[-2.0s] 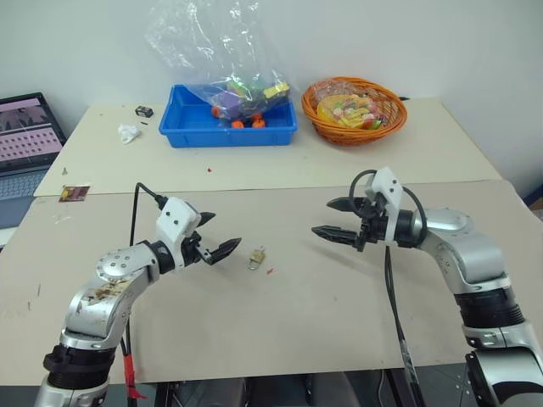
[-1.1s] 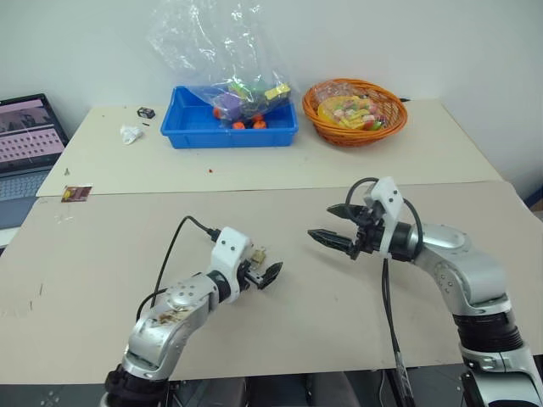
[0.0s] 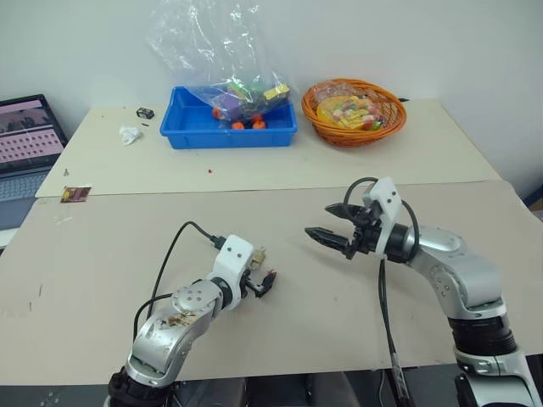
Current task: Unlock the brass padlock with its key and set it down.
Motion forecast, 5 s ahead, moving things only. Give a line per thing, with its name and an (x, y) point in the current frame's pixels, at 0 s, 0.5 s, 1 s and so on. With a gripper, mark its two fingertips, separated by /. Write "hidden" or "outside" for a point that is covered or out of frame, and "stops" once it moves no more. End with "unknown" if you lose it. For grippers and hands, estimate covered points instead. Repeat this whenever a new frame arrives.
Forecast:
brass padlock with key: (257, 258) (261, 252) (247, 259) (258, 280) (260, 278) (260, 278) (260, 278) (260, 247) (267, 237) (273, 245) (276, 247)
left gripper: (243, 259)/(276, 272) (253, 259)/(262, 263) (240, 265)/(243, 268) (249, 283)/(251, 293) (246, 269)/(253, 305) (260, 258)/(271, 293) (260, 272)/(265, 285) (260, 240)/(264, 251) (268, 228)/(270, 239) (275, 237)/(276, 249) (279, 239)/(278, 250)
right gripper: (325, 208)/(305, 230) (325, 206)/(304, 228) (322, 205)/(302, 227) (319, 209)/(297, 229) (321, 213)/(300, 232) (323, 209)/(301, 229) (325, 209)/(303, 230) (310, 217)/(294, 235) (292, 230)/(282, 245) (286, 237)/(282, 244) (286, 243)/(285, 245)

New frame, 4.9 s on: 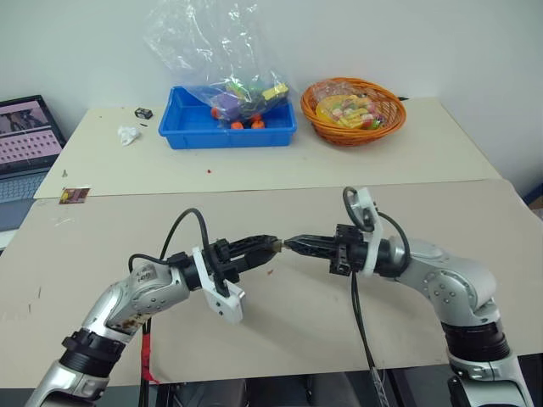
brass padlock with key: (275, 246) (281, 249) (281, 250) (282, 252) (280, 253) (279, 258) (281, 252) (285, 247) (287, 249) (283, 260) (278, 270)
left gripper: (277, 238)/(277, 249) (284, 242)/(283, 251) (284, 242)/(283, 254) (288, 245)/(286, 256) (287, 239)/(285, 261) (252, 223)/(261, 257) (255, 221)/(265, 244) (267, 225)/(271, 237) (275, 213)/(275, 216) (260, 226)/(265, 244) (244, 238)/(255, 271)
right gripper: (285, 242)/(284, 244) (290, 246)/(290, 248) (286, 246)/(281, 258) (287, 247)/(284, 256) (285, 249)/(284, 257) (284, 253)/(283, 261) (285, 248)/(283, 257) (288, 244)/(286, 252) (290, 248)/(288, 255) (284, 257)/(283, 263) (278, 266)/(279, 271)

